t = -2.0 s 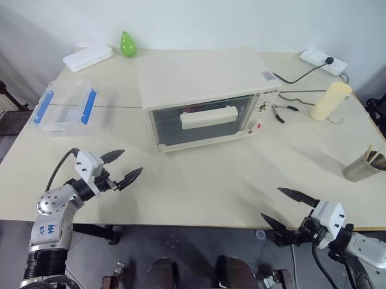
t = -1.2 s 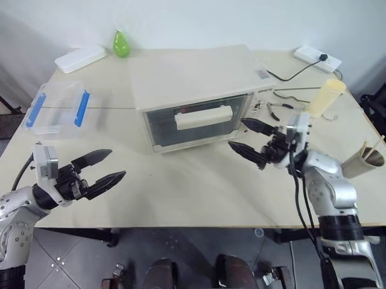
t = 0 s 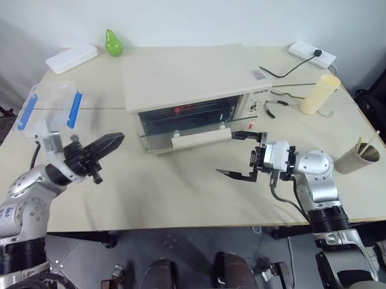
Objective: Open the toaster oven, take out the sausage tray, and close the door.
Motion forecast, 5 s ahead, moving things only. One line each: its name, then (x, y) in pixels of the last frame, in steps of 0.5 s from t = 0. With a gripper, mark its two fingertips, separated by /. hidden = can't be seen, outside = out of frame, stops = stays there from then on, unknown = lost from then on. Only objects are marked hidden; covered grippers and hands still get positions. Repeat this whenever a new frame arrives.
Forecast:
glass oven door with white handle: (195, 134) (197, 142) (200, 160) (200, 168) (199, 169) (197, 170) (195, 170) (193, 168) stops
ridged metal tray: (186, 112) (186, 112) (188, 111) (190, 111) (188, 112) (186, 112) (184, 112) (185, 118) (189, 125) (192, 141) (196, 144)
red sausage: (177, 105) (177, 105) (180, 104) (181, 104) (180, 105) (178, 105) (176, 106) (177, 116) (180, 125) (183, 141) (185, 145)
red sausage: hidden hidden hidden hidden hidden hidden hidden hidden (195, 119) (198, 134) (200, 136)
red sausage: hidden hidden hidden hidden hidden hidden hidden hidden (203, 119) (207, 135) (210, 136)
left gripper: (122, 133)/(125, 136) (156, 135)/(158, 137) (163, 159)/(164, 161) (157, 157)/(163, 165) (149, 150)/(159, 165) (148, 142)/(160, 161) (148, 134)/(161, 158) (145, 128)/(159, 151) (145, 125)/(158, 146) (144, 133)/(155, 146) (148, 148)/(157, 150)
right gripper: (223, 135)/(216, 170) (224, 143)/(217, 176) (284, 152)/(268, 180) (233, 116)/(216, 147) (209, 108)/(200, 134) (202, 108)/(198, 128) (194, 108)/(195, 121) (198, 126)/(200, 133) (204, 139)/(206, 143) (207, 156)/(209, 160) (212, 159)/(214, 163)

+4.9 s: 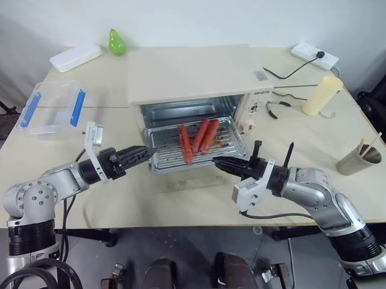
glass oven door with white handle: (195, 166) (195, 166) (195, 166) (195, 166) (195, 165) (196, 163) (197, 162) (197, 146) (197, 129) (195, 120) (196, 120)
ridged metal tray: (197, 144) (193, 146) (191, 149) (174, 167) (149, 176) (123, 182) (96, 188) (118, 185) (146, 184) (178, 180) (203, 178)
red sausage: (186, 144) (182, 147) (180, 149) (165, 167) (139, 183) (111, 198) (82, 214) (97, 207) (119, 199) (148, 188) (180, 180)
red sausage: (200, 135) (197, 137) (195, 139) (179, 156) (153, 164) (124, 171) (95, 178) (119, 174) (150, 174) (182, 173) (207, 175)
red sausage: (209, 135) (211, 140) (213, 147) (196, 165) (173, 170) (148, 172) (124, 174) (143, 177) (170, 185) (197, 190) (220, 191)
left gripper: (147, 147)/(157, 149) (151, 153)/(156, 154) (155, 159)/(156, 161) (139, 177)/(140, 179) (120, 192)/(122, 194) (101, 206)/(103, 208) (82, 220)/(84, 222) (95, 212)/(97, 214) (114, 203)/(116, 206) (142, 189)/(143, 192) (172, 178)/(173, 181)
right gripper: (212, 158)/(214, 162) (210, 162)/(212, 165) (209, 163)/(210, 167) (225, 146)/(220, 177) (231, 150)/(227, 176) (236, 158)/(233, 173) (240, 167)/(239, 170) (249, 162)/(248, 174) (261, 163)/(258, 186) (276, 172)/(270, 203) (284, 180)/(273, 210)

